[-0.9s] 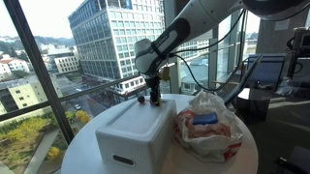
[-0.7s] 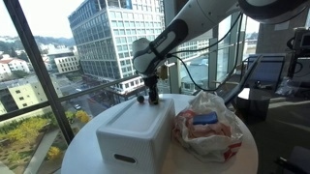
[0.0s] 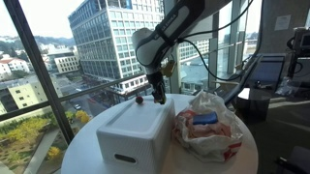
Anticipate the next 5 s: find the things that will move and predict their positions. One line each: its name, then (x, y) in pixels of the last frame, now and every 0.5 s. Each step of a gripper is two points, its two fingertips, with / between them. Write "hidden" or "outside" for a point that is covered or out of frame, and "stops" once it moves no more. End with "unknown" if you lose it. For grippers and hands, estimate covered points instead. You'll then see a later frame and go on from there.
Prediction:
small yellow toy: (160, 101) (177, 112) (203, 120) (198, 123) (192, 131) stops
red toy strawberry: (139, 100) (141, 100) (141, 100) (141, 100) (141, 100) (141, 100) (141, 100) (141, 100) (140, 100) (140, 97) (150, 95)
gripper: (164, 100)/(163, 104) (181, 111)/(176, 116) (206, 120)/(200, 123) (208, 103)/(195, 111) (183, 81)/(169, 91) (160, 82)/(145, 89) (147, 91)/(133, 97) (146, 94)/(132, 99) (146, 99)/(136, 103) (142, 99)/(135, 102) (155, 92)/(147, 95)

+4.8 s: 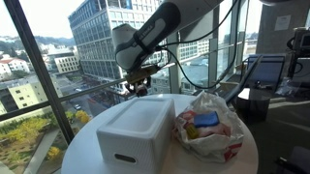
red toy strawberry: (141, 92) (163, 100) (185, 107) (205, 114) (193, 117) (190, 118) (190, 119) hidden hidden hidden hidden
gripper: (146, 93)/(139, 96) (168, 96)/(159, 98) (198, 107)/(188, 109) (211, 113)/(200, 115) (210, 109)/(190, 112) (198, 118)/(178, 123) (191, 127)/(173, 135) (195, 135)/(178, 144) (196, 142)/(188, 147) (188, 146)/(187, 146) (185, 130)/(183, 130)

